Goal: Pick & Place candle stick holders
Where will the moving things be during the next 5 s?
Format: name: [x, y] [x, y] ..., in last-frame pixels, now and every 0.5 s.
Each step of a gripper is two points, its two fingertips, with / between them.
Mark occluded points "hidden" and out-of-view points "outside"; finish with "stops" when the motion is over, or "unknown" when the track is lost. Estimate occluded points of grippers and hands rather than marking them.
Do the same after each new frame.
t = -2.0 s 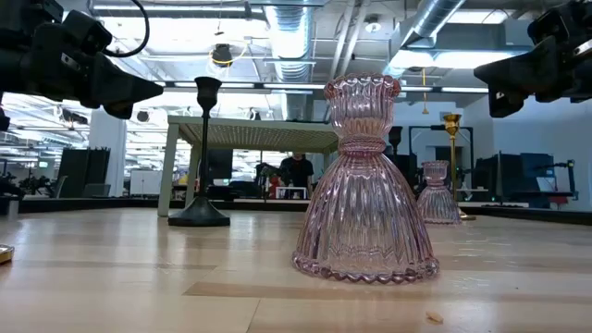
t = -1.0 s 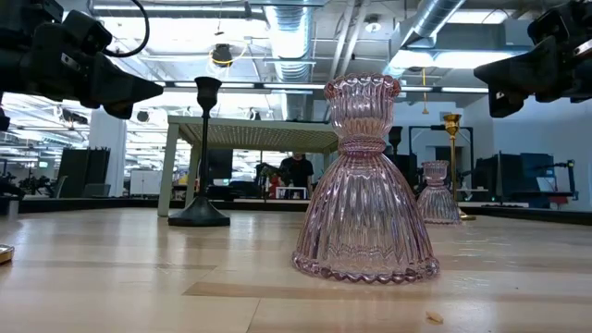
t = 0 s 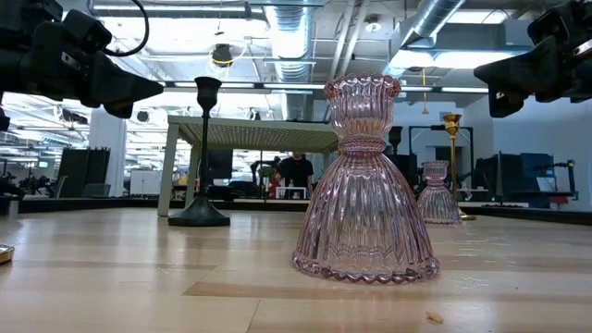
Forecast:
robot's right gripper: [474, 74]/[474, 74] [474, 74]/[474, 74] [474, 74]/[474, 74] [474, 74]/[474, 74] [469, 57]/[469, 57] [470, 58]/[470, 58] [471, 96]/[471, 96] [465, 130]/[465, 130] [453, 142]/[454, 142] [446, 146]/[460, 147] [439, 153]/[453, 154]

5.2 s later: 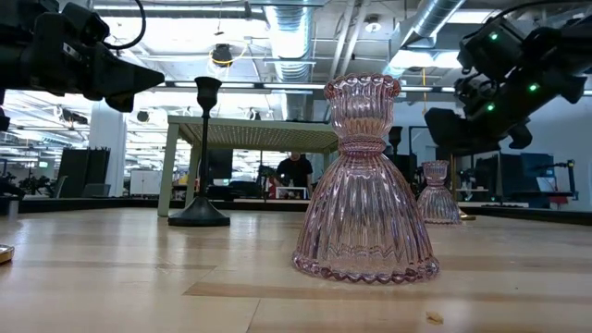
gold candlestick holder: [454, 167] [456, 167] [444, 154] [439, 111] [423, 68] [376, 49] [330, 39] [291, 45] [274, 47] [271, 41] [268, 35]
robot's left gripper: [163, 81]/[163, 81] [163, 81]/[163, 81] [163, 81]/[163, 81] [165, 94]/[165, 94] [170, 82]/[170, 81] [171, 71]/[171, 71] [171, 69]/[171, 69] [174, 75]/[174, 75] [183, 72]/[183, 72] [235, 56]/[235, 56] [234, 61]/[234, 61]
robot's right gripper: [439, 155]/[451, 156] [447, 162]/[453, 162] [432, 151]/[432, 151] [429, 107]/[429, 107] [413, 58]/[413, 58] [359, 45]/[359, 45] [325, 31]/[325, 31] [275, 36]/[275, 36] [264, 28]/[264, 28] [263, 27]/[263, 27] [261, 18]/[261, 18]

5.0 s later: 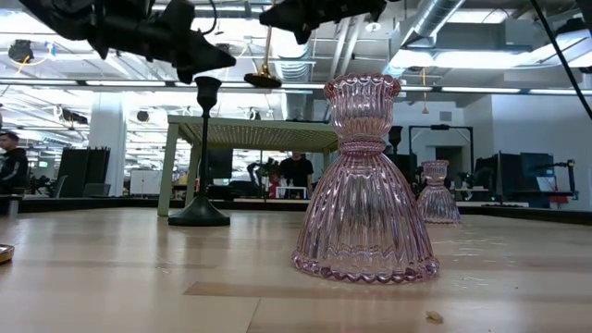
gold candlestick holder: [268, 35] [267, 34] [266, 33] [265, 31] [266, 33] [266, 33] [265, 33] [265, 35] [265, 38] [251, 50] [222, 60]
robot's left gripper: [234, 61]/[234, 61] [244, 54]/[244, 54] [246, 48]/[246, 48] [256, 51]/[256, 51] [256, 49]/[256, 49] [258, 49]/[258, 42] [268, 51]/[269, 44] [269, 50]/[269, 49] [268, 56]/[269, 55] [257, 65]/[257, 65] [219, 79]/[220, 79]
robot's right gripper: [261, 18]/[261, 18] [259, 12]/[259, 12] [259, 12]/[259, 12] [259, 13]/[259, 13] [260, 14]/[260, 15] [260, 18]/[260, 18] [257, 12]/[257, 12] [257, 12]/[257, 13] [265, 16]/[265, 18] [300, 8]/[300, 9] [308, 20]/[308, 20]

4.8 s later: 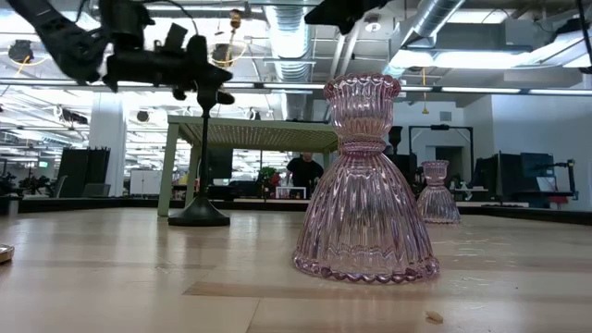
gold candlestick holder: [228, 56] [215, 66] [220, 79] [220, 86] [218, 91] stops
robot's left gripper: [230, 75]/[230, 75] [219, 87]/[219, 87] [223, 108]/[223, 108] [225, 118]/[226, 118] [221, 117]/[223, 117] [222, 117]/[231, 113] [214, 115]/[223, 112] [192, 81]/[197, 72] [201, 71]/[200, 62] [204, 73]/[204, 72] [201, 65]/[201, 65]
robot's right gripper: [306, 20]/[306, 20] [315, 28]/[315, 28] [317, 22]/[317, 22] [317, 20]/[317, 20] [316, 20]/[316, 20] [317, 20]/[317, 20] [317, 23]/[317, 23] [317, 24]/[317, 24] [321, 18]/[321, 18] [350, 13]/[350, 13] [380, 59]/[380, 59]

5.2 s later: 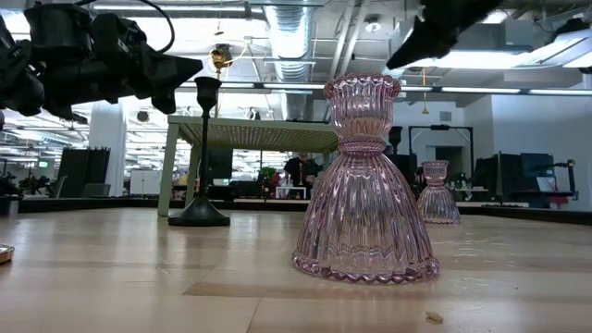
black candlestick holder: [395, 170] [395, 170] [395, 170] [395, 170] [395, 170] [394, 169] [393, 164] [394, 141] [371, 96] [308, 56] [283, 72]
robot's right gripper: [389, 67]/[389, 67] [422, 107]/[422, 107] [413, 138]/[413, 138] [392, 142]/[398, 144] [385, 155]/[396, 157] [385, 153]/[393, 155] [385, 148]/[387, 148] [389, 121]/[390, 122] [374, 53]/[375, 53] [300, 36]/[301, 37] [265, 58]/[266, 59]

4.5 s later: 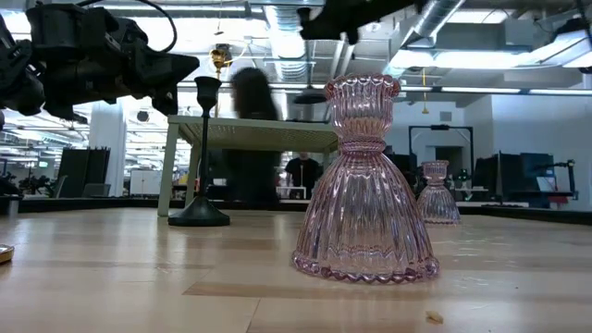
black candlestick holder: [308, 56] [283, 72] [267, 87] [266, 97] stops
robot's right gripper: [300, 36]/[301, 37] [265, 58]/[266, 59] [263, 71]/[264, 72] [262, 77]/[263, 78] [261, 81]/[265, 85] [277, 70]/[284, 78] [336, 52]/[336, 54] [385, 71]/[385, 71] [426, 101]/[426, 101] [462, 142]/[462, 142] [470, 159]/[470, 159]

